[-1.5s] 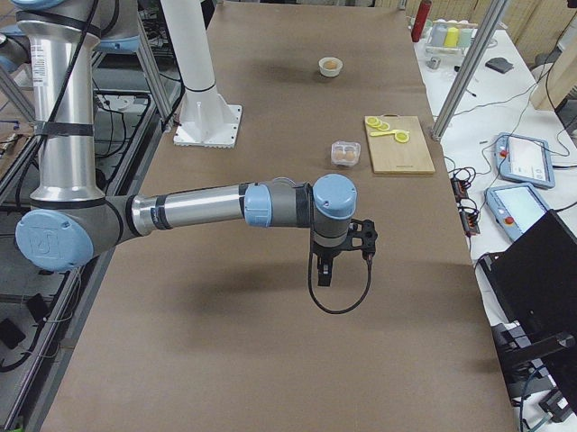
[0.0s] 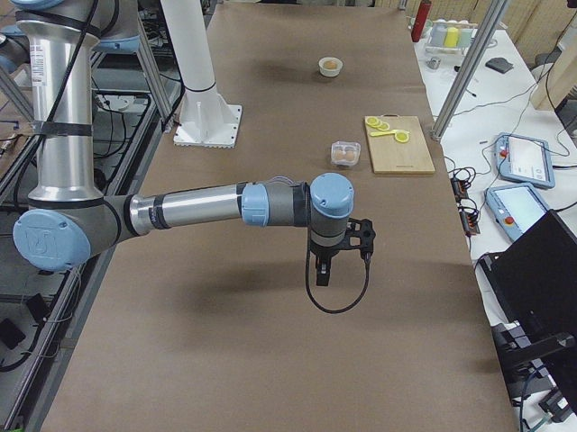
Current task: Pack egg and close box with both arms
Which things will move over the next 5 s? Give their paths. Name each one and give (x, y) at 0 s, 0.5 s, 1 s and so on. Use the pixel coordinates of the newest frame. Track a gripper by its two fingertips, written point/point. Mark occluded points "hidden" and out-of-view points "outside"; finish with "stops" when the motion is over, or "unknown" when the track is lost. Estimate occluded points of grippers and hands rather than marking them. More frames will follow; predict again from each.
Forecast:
robot's left gripper: outside outside outside outside outside (350, 5)/(348, 13) (347, 27)/(345, 37) (339, 45)/(339, 55) (337, 54)/(337, 63) (335, 58)/(335, 67) (333, 59)/(332, 68)

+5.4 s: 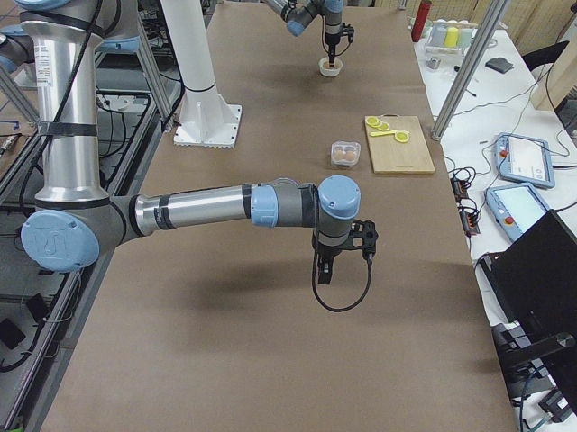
brown egg: (330, 65) (332, 64) (332, 64) (331, 64) (329, 65) (329, 65) (330, 65) (337, 64) (344, 63) (350, 69) (350, 91)
robot's left gripper: (331, 60)/(331, 69) (329, 60)/(329, 69) (328, 61)/(328, 70) (327, 64)/(327, 73) (328, 65)/(327, 74) (328, 65)/(327, 74) (328, 66)/(327, 73) (329, 61)/(329, 67) (341, 52)/(342, 57) (348, 71)/(351, 75) (348, 100)/(352, 102)

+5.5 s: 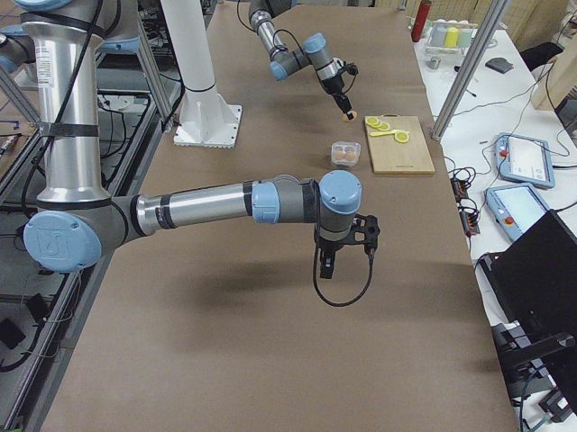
brown egg: (350, 116) (350, 122) (350, 128) (349, 134) (347, 138) (346, 143) hidden hidden hidden hidden hidden
robot's left gripper: (349, 118)/(352, 120) (349, 127)/(351, 129) (348, 132)/(350, 134) (349, 135)/(351, 137) (346, 137)/(348, 140) (344, 137)/(347, 141) (342, 134)/(346, 139) (353, 117)/(357, 123) (351, 82)/(355, 88) (355, 56)/(359, 61) (359, 45)/(363, 50)
robot's right gripper: (327, 242)/(325, 273) (328, 241)/(326, 272) (328, 240)/(327, 271) (328, 240)/(327, 271) (328, 241)/(326, 272) (330, 239)/(328, 270) (332, 236)/(330, 267) (336, 220)/(336, 249) (340, 200)/(341, 221) (339, 194)/(340, 200) (342, 181)/(342, 181)

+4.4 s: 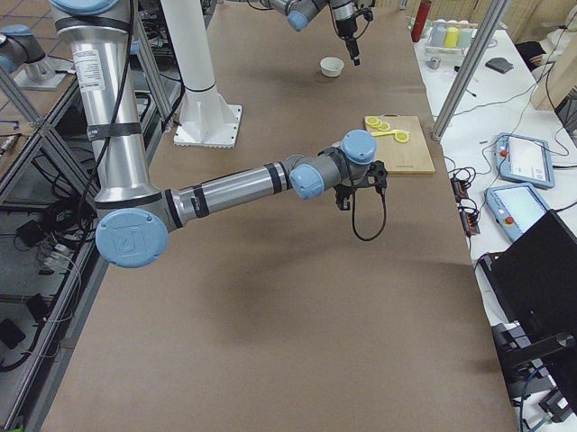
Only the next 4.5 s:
robot's left gripper: (354, 60)/(357, 66) (358, 47)/(362, 52) (361, 43)/(364, 48) (361, 42)/(364, 47) (360, 42)/(363, 48) (360, 36)/(362, 43) (360, 22)/(359, 31) (360, 0)/(358, 10) outside outside
robot's right gripper: (339, 195)/(340, 206) (341, 185)/(341, 185) (344, 169)/(344, 169) (347, 161)/(347, 161) (344, 137)/(344, 137) (344, 111)/(343, 117) (355, 122)/(354, 140) (358, 173)/(363, 195) (360, 236)/(368, 264) (348, 272)/(354, 304)

